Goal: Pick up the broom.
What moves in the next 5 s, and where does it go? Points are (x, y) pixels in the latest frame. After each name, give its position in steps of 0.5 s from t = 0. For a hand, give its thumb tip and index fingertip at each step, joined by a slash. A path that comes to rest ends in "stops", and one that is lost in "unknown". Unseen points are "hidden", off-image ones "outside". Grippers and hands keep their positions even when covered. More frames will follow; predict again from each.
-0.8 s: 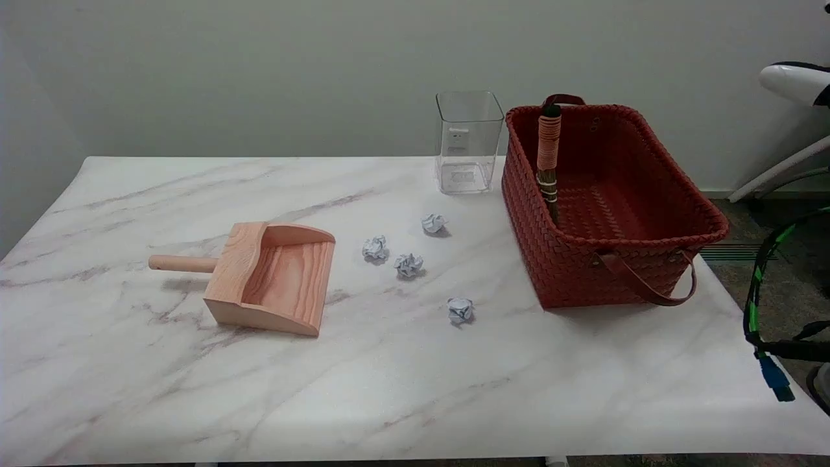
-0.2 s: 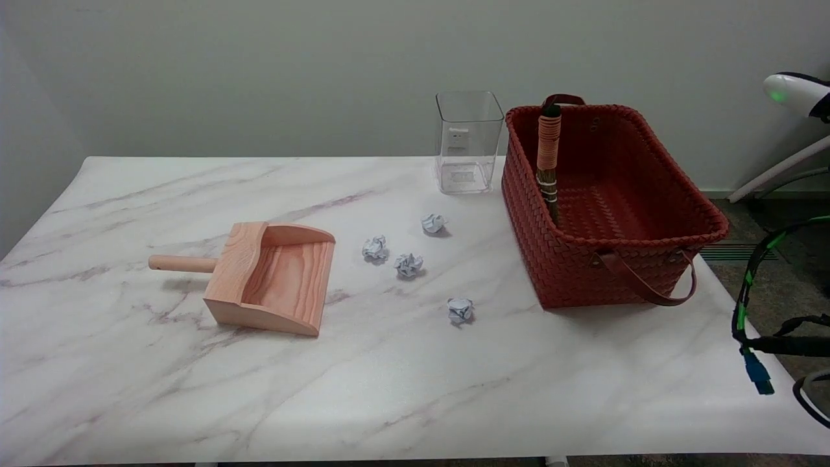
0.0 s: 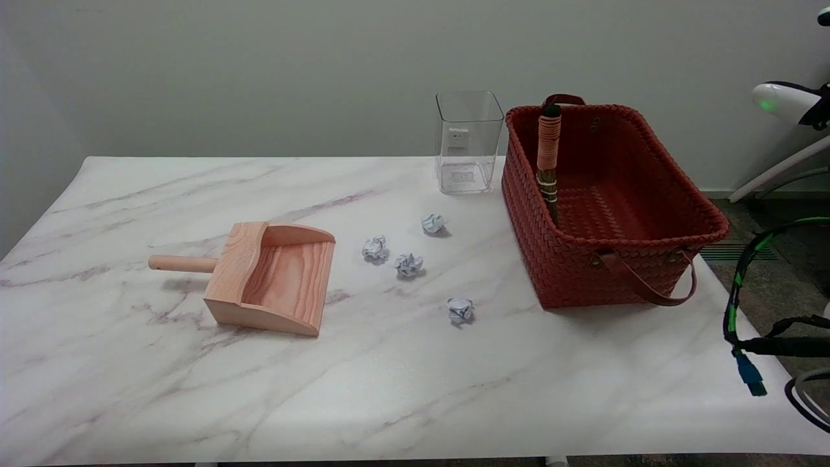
straw hand broom with wrapped handle: (549, 192) (549, 192) (549, 192) (549, 192) (549, 192) (549, 192) (548, 193) (550, 193) (565, 193) (562, 180) (569, 149)
black and white five-fingered robot hand: (753, 95)/(820, 14) (677, 119)/(712, 0) (630, 137)/(622, 30) (608, 148)/(592, 54) (585, 158)/(562, 78) (559, 162)/(537, 87) (532, 153)/(528, 97) (512, 140)/(523, 113) (523, 117)/(542, 109) (520, 102)/(538, 95) (526, 58)/(547, 49)

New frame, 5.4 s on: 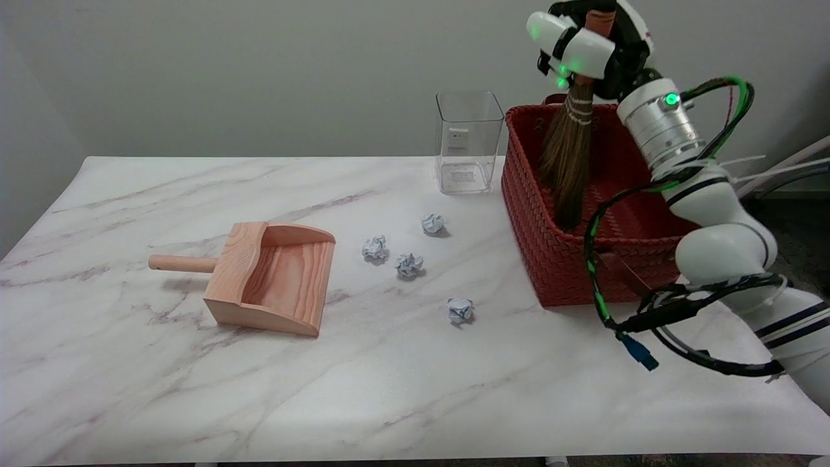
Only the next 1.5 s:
straw hand broom with wrapped handle: (576, 125) (591, 57) (543, 39) (492, 87)
black and white five-fingered robot hand: (530, 22)/(554, 12) (555, 0)/(580, 0) (502, 0)/(524, 0) (439, 0)/(455, 0)

